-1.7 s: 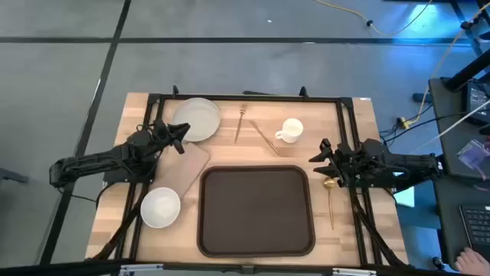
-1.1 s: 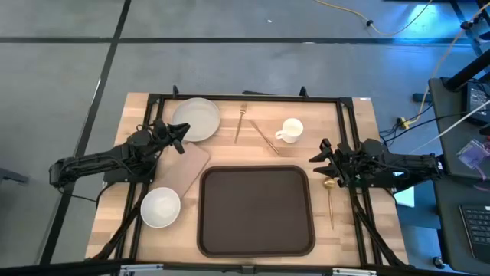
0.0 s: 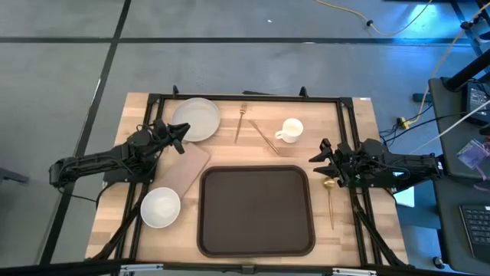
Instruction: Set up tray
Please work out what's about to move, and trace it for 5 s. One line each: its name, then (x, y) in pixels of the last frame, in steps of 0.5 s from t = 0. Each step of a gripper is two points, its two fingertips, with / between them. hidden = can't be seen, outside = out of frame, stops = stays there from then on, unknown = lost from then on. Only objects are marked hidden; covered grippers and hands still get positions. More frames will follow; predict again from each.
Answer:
white mug: (291, 130) (291, 130) (291, 130) (291, 130) (291, 130) (291, 130) (291, 130) (292, 131) (291, 152) (289, 174) (290, 182)
robot's right gripper: (313, 169)/(309, 161) (312, 164)/(309, 157) (314, 141)/(312, 137) (310, 126)/(316, 125) (298, 118)/(305, 115) (296, 124)/(303, 122) (298, 126)/(302, 125) (299, 125)/(300, 125) (289, 138)/(289, 137) (281, 165)/(280, 164) (282, 177)/(281, 177)

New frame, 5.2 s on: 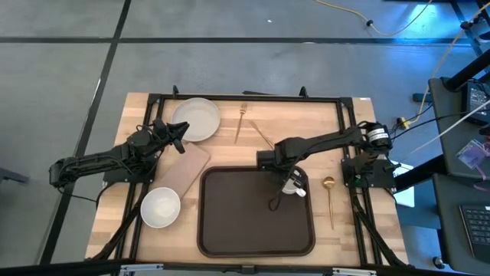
light grey plate: (196, 120) (196, 120) (196, 120) (196, 120) (196, 120) (196, 120) (196, 120) (196, 119) (197, 116) (204, 115) (223, 127)
robot's left gripper: (188, 123)/(190, 125) (188, 123)/(190, 125) (188, 123)/(190, 125) (188, 123)/(190, 125) (189, 124)/(191, 126) (190, 128)/(194, 134) (200, 130)/(203, 137) (204, 135)/(206, 142) (204, 136)/(204, 136) (208, 131)/(208, 131) (221, 152)/(221, 152)
robot's right gripper: (281, 176)/(281, 176) (281, 177)/(280, 177) (283, 178)/(279, 175) (282, 177)/(278, 173) (271, 180)/(268, 175) (268, 136)/(269, 130) (280, 130)/(283, 125) (281, 130)/(283, 125) (281, 130)/(283, 125) (281, 131)/(284, 126) (290, 129)/(294, 125)

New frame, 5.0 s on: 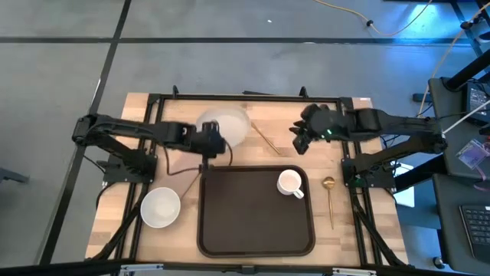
light grey plate: (223, 127) (235, 169) (240, 197) (237, 206) (234, 212) stops
robot's left gripper: (221, 152)/(221, 152) (233, 194)/(233, 194) (239, 223)/(239, 223) (232, 235)/(232, 235) (232, 239)/(232, 239) (234, 239)/(234, 243) (236, 231)/(236, 237) (229, 189)/(231, 195) (199, 165)/(202, 171) (186, 167)/(187, 173) (184, 167)/(186, 174)
robot's right gripper: (290, 129)/(294, 125) (295, 153)/(298, 149) (297, 162)/(299, 157) (297, 163)/(300, 158) (297, 163)/(300, 158) (297, 163)/(300, 158) (297, 164)/(300, 158) (297, 168)/(300, 163) (295, 163)/(298, 158) (293, 156)/(296, 152) (292, 152)/(295, 148)

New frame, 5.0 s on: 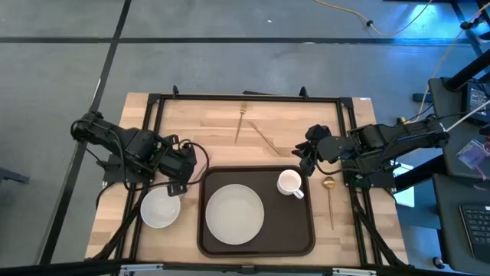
white bowl: (161, 208) (161, 208) (161, 208) (160, 211) (174, 214) (198, 215) (223, 216) (233, 214) stops
robot's left gripper: (184, 167)/(186, 174) (171, 180)/(170, 191) (169, 187)/(166, 196) (166, 190)/(164, 196) (165, 206)/(165, 206) (223, 192)/(223, 192) (227, 199)/(227, 199) (225, 196)/(225, 196) (224, 197)/(225, 198) (225, 195)/(228, 199) (220, 179)/(223, 185)
robot's right gripper: (292, 152)/(295, 148) (292, 153)/(295, 148) (288, 155)/(291, 151) (287, 157)/(290, 152) (287, 158)/(290, 154) stops

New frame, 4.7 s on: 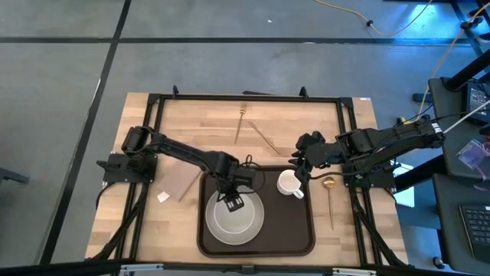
pink folded napkin: (183, 172) (183, 172) (183, 172) (183, 172) (183, 172) (183, 172) (183, 172) (183, 173) (187, 169) (192, 160) (197, 151)
robot's left gripper: (228, 194)/(231, 200) (214, 161)/(217, 168) (194, 148)/(194, 156) (180, 149)/(183, 155) (177, 151)/(180, 157) (175, 151)/(183, 159) (182, 154)/(188, 163) (179, 167)/(186, 174) (178, 169)/(183, 172) (179, 166)/(179, 166) (191, 154)/(191, 154)

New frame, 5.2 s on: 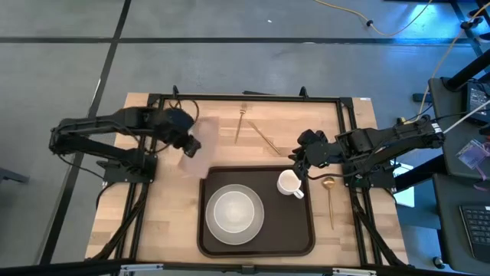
pink folded napkin: (199, 147) (237, 161) (286, 199) (294, 201) (290, 200) (287, 207) (286, 219) (282, 224) stops
robot's left gripper: (200, 147)/(200, 147) (237, 162)/(237, 162) (287, 199)/(287, 199) (295, 202)/(295, 203) (291, 197)/(291, 197) (288, 209)/(288, 209) (287, 220)/(287, 220) (284, 226)/(286, 227) (282, 225)/(288, 228) (283, 220)/(290, 224) (263, 203)/(271, 209)
robot's right gripper: (289, 157)/(292, 152) (299, 165)/(303, 160) (319, 169)/(322, 164) (321, 173)/(323, 167) (321, 173)/(323, 167) (319, 173)/(321, 167) (318, 173)/(321, 167) (317, 173)/(319, 168) (317, 173)/(319, 168) (317, 173)/(319, 168) (313, 177)/(314, 171)

